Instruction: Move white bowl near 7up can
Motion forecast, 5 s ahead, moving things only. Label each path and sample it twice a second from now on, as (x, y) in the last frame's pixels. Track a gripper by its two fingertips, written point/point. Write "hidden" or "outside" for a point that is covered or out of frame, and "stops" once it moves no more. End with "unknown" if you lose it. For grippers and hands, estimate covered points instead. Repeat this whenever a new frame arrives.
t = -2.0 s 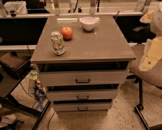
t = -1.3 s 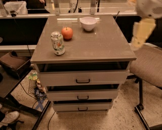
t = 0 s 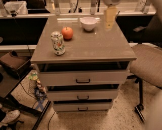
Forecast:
robot gripper: (108, 30)/(106, 0) (98, 29)/(96, 2) (94, 30)/(93, 7) (94, 31)/(93, 9) (96, 33)/(95, 12) (97, 35)/(96, 14) (97, 37)/(94, 16) (97, 39)/(92, 19) (94, 36)/(92, 22) (92, 34)/(91, 25) (91, 32)/(90, 27)

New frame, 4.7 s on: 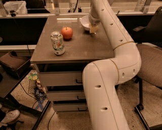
white bowl: (89, 23) (89, 23) (89, 23) (93, 23) (102, 22) (108, 21) (107, 21) (103, 30) (101, 31) (93, 35) (85, 39)
robot gripper: (91, 33)/(90, 26) (90, 32)/(90, 27) (91, 31)/(90, 27) (95, 30)/(94, 25) (104, 28)/(104, 23) (111, 27)/(111, 21) (113, 29)/(112, 22) (109, 38)/(107, 31) (107, 39)/(105, 32) (99, 42)/(97, 36) (92, 46)/(90, 40)

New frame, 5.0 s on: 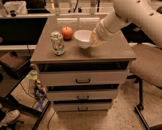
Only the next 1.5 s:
white bowl: (85, 39) (82, 44) stops
robot gripper: (92, 46)/(90, 40) (89, 51)/(87, 45) (89, 52)/(86, 46) (93, 57)/(83, 43)

